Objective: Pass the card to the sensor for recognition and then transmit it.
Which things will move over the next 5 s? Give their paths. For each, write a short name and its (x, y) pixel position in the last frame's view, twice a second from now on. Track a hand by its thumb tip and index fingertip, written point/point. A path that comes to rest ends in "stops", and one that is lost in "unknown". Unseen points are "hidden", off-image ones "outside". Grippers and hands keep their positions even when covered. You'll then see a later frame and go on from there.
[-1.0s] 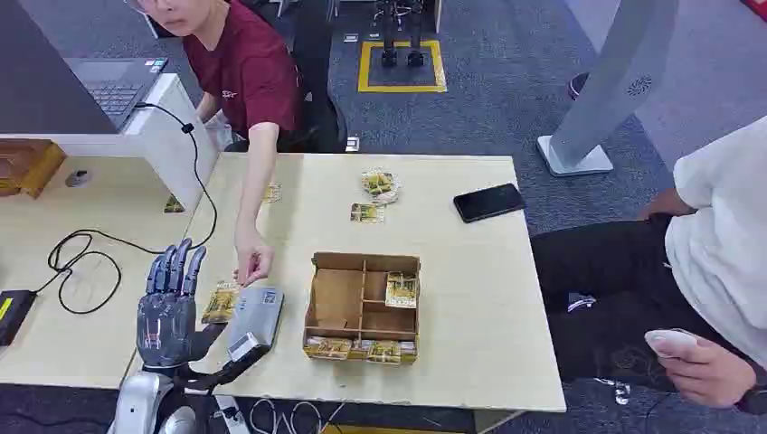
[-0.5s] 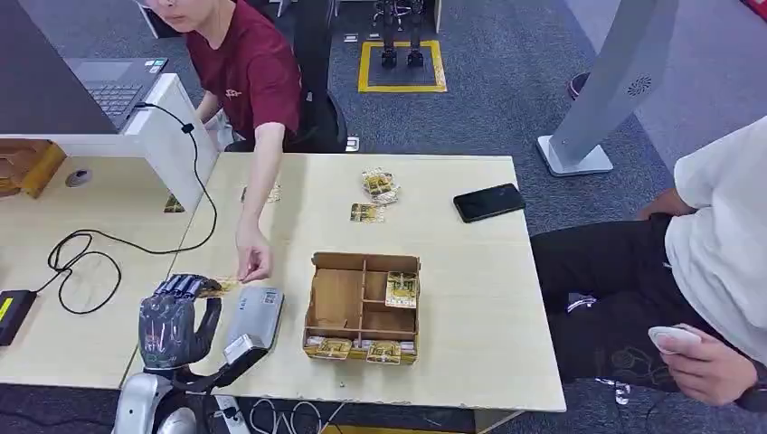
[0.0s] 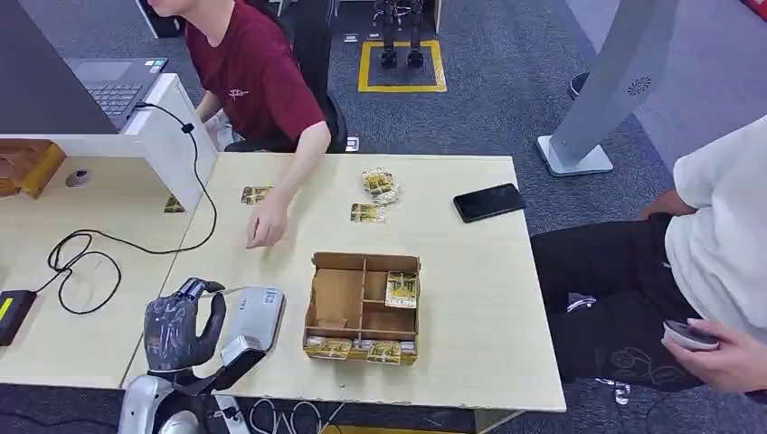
yellow picture card: (224, 291) (255, 303) (249, 307) (243, 311) (241, 313) (244, 306) (228, 262) (227, 228) (236, 217) (247, 212) (246, 206)
yellow picture card: (260, 193) (260, 193) (256, 193) (252, 193) (249, 193) (244, 198) (243, 207) stops
yellow picture card: (330, 348) (330, 348) (330, 348) (332, 348) (343, 350) stops
grey card reader: (255, 319) (255, 319) (255, 319) (260, 318) (283, 311) (292, 308) stops
white and grey oval device: (690, 336) (675, 345) (652, 376) (637, 396) (653, 376) (680, 340) (646, 312) (617, 310) (662, 291) (725, 267) (708, 262)
five-fingered robot hand: (218, 296)/(222, 288) (243, 305)/(242, 294) (237, 309)/(233, 297) (231, 312)/(226, 300) (229, 316)/(223, 304) (231, 311)/(227, 300) (219, 269)/(207, 259) (217, 233)/(216, 223) (240, 243)/(225, 210) (270, 264)/(231, 203) (302, 323)/(278, 261)
human hand on the left: (251, 237)/(248, 247) (252, 194)/(258, 201) (247, 193)/(249, 201) (244, 192)/(242, 201) (247, 190)/(244, 206) (238, 194)/(239, 212) (245, 190)/(246, 206) (238, 189)/(238, 211) (245, 192)/(242, 211) (257, 195)/(251, 209) (252, 194)/(252, 208)
human hand on the right: (690, 321)/(663, 340) (674, 333)/(648, 351) (650, 365)/(630, 386) (634, 387)/(619, 409) (653, 367)/(631, 386) (679, 326)/(654, 345) (649, 298)/(628, 313) (623, 297)/(600, 311) (665, 279)/(642, 288) (724, 256)/(700, 259) (707, 253)/(685, 254)

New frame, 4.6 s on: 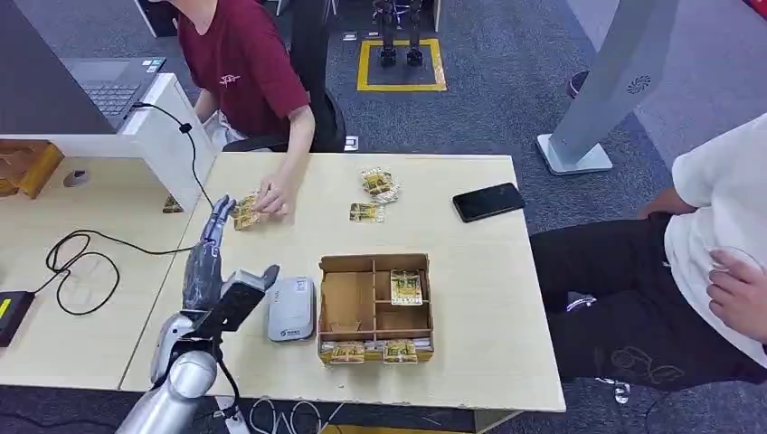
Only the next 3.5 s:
yellow picture card: (249, 211) (245, 205) (241, 199) (239, 200) (242, 198) hidden hidden (254, 195)
yellow picture card: (348, 351) (348, 351) (348, 351) (348, 351) (348, 351) (346, 349) (345, 347) (315, 267)
white and grey oval device: (737, 263) (701, 262) (665, 261) (653, 259) (642, 266) (697, 233) (752, 201) (740, 203)
five-fingered robot hand: (276, 269)/(232, 201) (309, 337)/(289, 276) (342, 405)/(345, 350) (347, 392)/(358, 333) (358, 363)/(363, 301) (356, 357)/(360, 318) (353, 351)/(357, 336) (323, 271)/(328, 260)
human hand on the left: (259, 195)/(253, 209) (250, 194)/(252, 207) (242, 192)/(251, 206) (235, 193)/(242, 205) (234, 188)/(231, 209) (236, 191)/(236, 209) (239, 194)/(241, 210) (244, 186)/(252, 203)
human hand on the right: (736, 252)/(712, 253) (699, 253)/(679, 255) (663, 254)/(646, 257) (652, 252)/(633, 254) (640, 258)/(622, 264) (693, 227)/(677, 240) (747, 197)/(732, 217) (748, 197)/(721, 210)

